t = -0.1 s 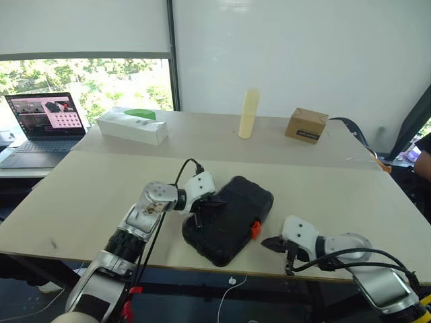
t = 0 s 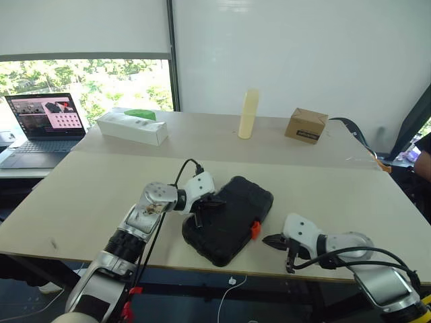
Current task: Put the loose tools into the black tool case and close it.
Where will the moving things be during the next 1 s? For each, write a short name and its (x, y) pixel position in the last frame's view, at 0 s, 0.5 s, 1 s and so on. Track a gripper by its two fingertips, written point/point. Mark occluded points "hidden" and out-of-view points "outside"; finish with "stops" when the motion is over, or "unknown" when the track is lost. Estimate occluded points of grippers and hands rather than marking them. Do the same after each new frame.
right gripper: (262, 241)/(263, 239) (256, 236)/(256, 234) (252, 232)/(253, 230)

